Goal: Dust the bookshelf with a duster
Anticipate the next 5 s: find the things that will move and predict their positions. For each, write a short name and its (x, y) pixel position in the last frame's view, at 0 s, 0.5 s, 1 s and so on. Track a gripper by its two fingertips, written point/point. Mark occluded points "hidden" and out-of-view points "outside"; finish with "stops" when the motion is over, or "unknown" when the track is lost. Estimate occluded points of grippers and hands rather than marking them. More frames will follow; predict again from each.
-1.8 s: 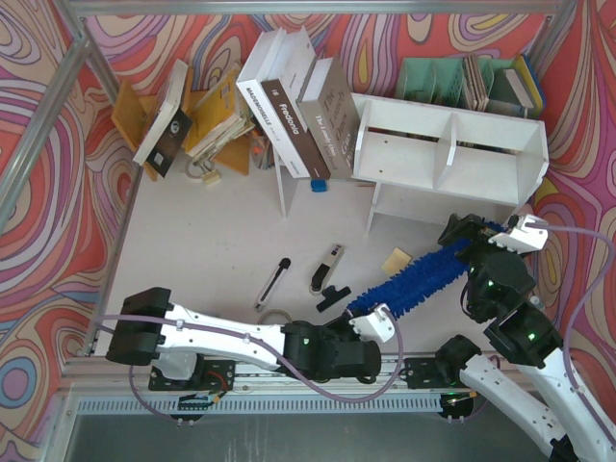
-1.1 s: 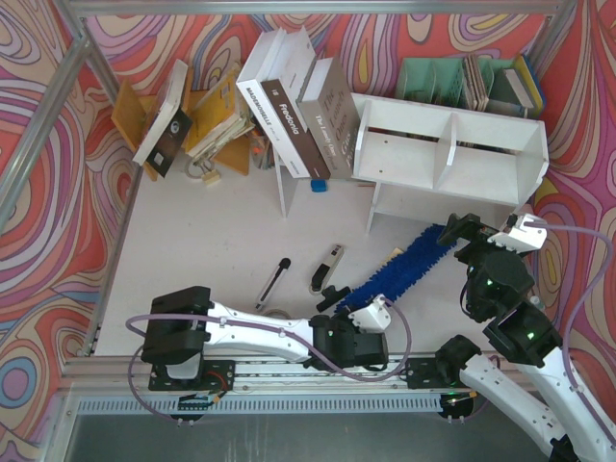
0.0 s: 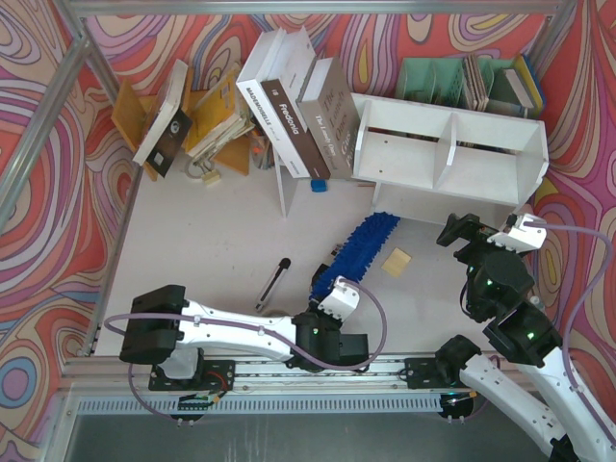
blue microfiber duster: (348, 267) (372, 269) (408, 276) (386, 272) (402, 274) (416, 276) (416, 277) (415, 266) (420, 265) (417, 268) (415, 272)
robot's left gripper: (310, 314)/(319, 319) (331, 310)/(339, 317) (368, 314)/(375, 322) (345, 314)/(352, 321) (345, 309)/(352, 316) (371, 309)/(377, 317) (369, 315)/(375, 323) (372, 296)/(379, 303) (377, 302)/(383, 310) (372, 300)/(378, 307) (380, 298)/(386, 305)

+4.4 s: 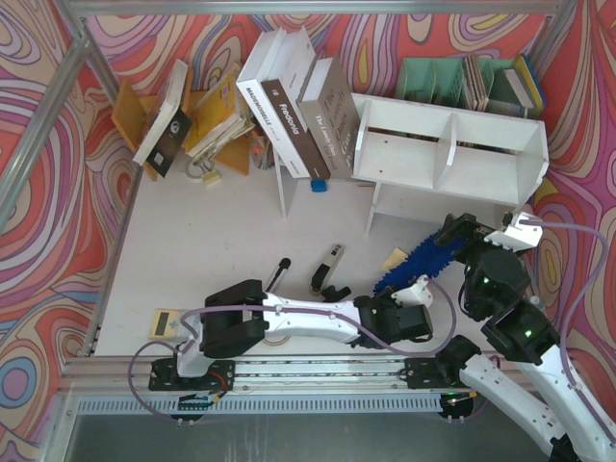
blue microfiber duster: (417, 268) (416, 272) (414, 276) (404, 275) (386, 272) (370, 270) (363, 271) (356, 270) (357, 269) (359, 274) (366, 279)
robot's left gripper: (373, 301)/(379, 309) (381, 296)/(387, 303) (372, 306)/(377, 314) (364, 316)/(369, 324) (354, 320)/(359, 328) (324, 319)/(332, 325) (312, 324)/(320, 329) (311, 332)/(319, 338) (317, 312)/(325, 317) (309, 324)/(316, 330) (301, 328)/(308, 336)

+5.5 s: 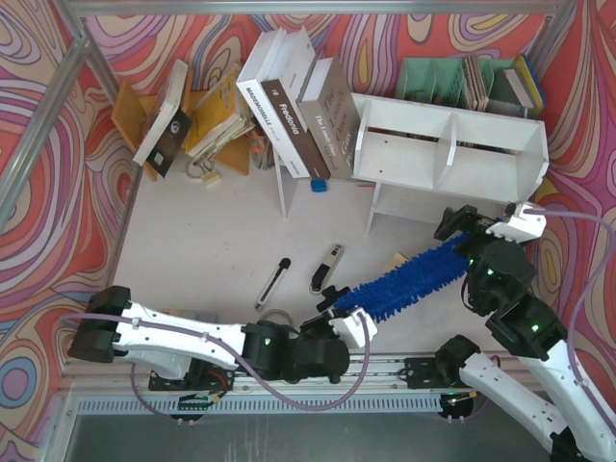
blue microfiber duster: (404, 286) (431, 269) (443, 265) (436, 276) (436, 271) (431, 275) (413, 289) (377, 278) (350, 268) (329, 264) (324, 281)
robot's left gripper: (334, 317)/(339, 326) (362, 290)/(366, 299) (368, 289)/(372, 299) (360, 304)/(364, 312) (359, 299)/(364, 308) (359, 302)/(364, 311) (345, 323)/(350, 332) (308, 323)/(315, 331) (286, 333)/(294, 341) (269, 335)/(278, 341) (265, 350)/(274, 356)

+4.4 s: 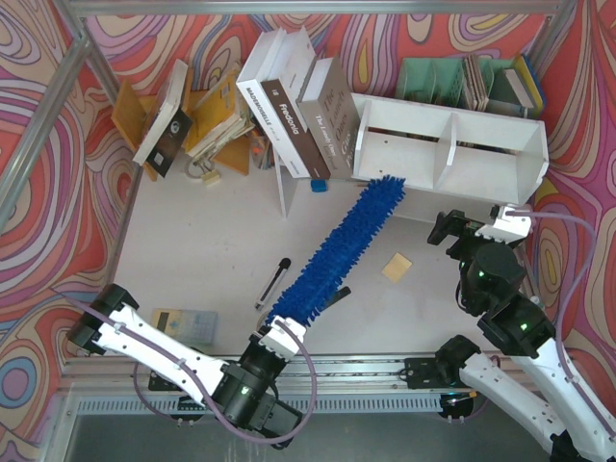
blue microfiber duster: (330, 262) (325, 278) (322, 284) (322, 283) (321, 279) (312, 262) (304, 250) (310, 247) (333, 248) (344, 244) (345, 243)
robot's left gripper: (270, 335)/(279, 341) (266, 345)/(275, 351) (268, 353)/(277, 359) (271, 354)/(280, 360) (270, 345)/(278, 351) (258, 325)/(268, 331) (249, 315)/(259, 321) (260, 318)/(269, 324) (296, 318)/(305, 323) (312, 320)/(321, 324) (314, 312)/(323, 317)

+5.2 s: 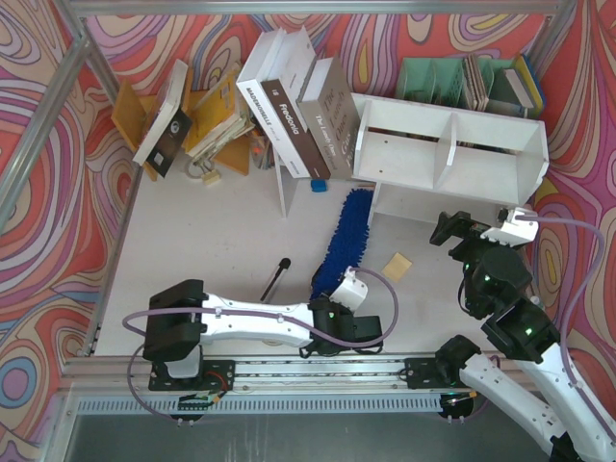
blue microfiber duster: (345, 252) (346, 229) (341, 222) (342, 225) (341, 220) (324, 220) (290, 211) (308, 214) (301, 215) (290, 219) (286, 223)
robot's left gripper: (318, 320)/(326, 324) (310, 302)/(319, 307) (306, 294)/(316, 299) (309, 292)/(319, 296) (310, 281)/(320, 286) (298, 280)/(308, 284) (267, 279)/(277, 281) (291, 281)/(301, 283) (267, 282)/(277, 284) (258, 287)/(268, 289) (260, 301)/(269, 303)

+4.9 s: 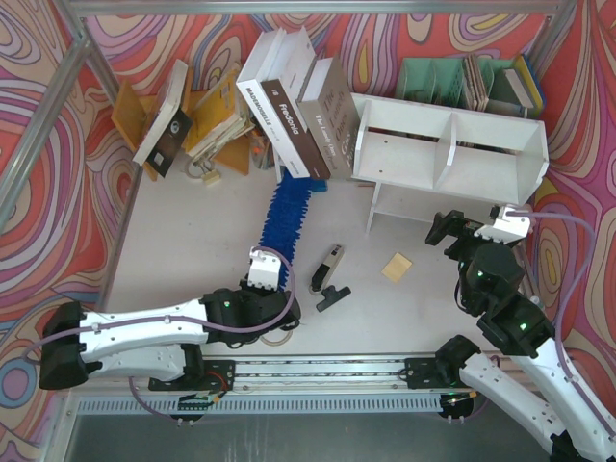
blue microfiber duster: (285, 222) (291, 226) (283, 224) (286, 224) (292, 227) (283, 221) (290, 226) (298, 229) (317, 245) (321, 269) (321, 269)
robot's left gripper: (260, 298)/(269, 300) (266, 304)/(275, 306) (261, 292)/(271, 294) (260, 292)/(270, 294) (265, 302)/(274, 304) (261, 286)/(271, 288) (263, 300)/(273, 302) (271, 300)/(280, 303) (276, 320)/(285, 325) (272, 349)/(281, 355) (275, 349)/(285, 355)

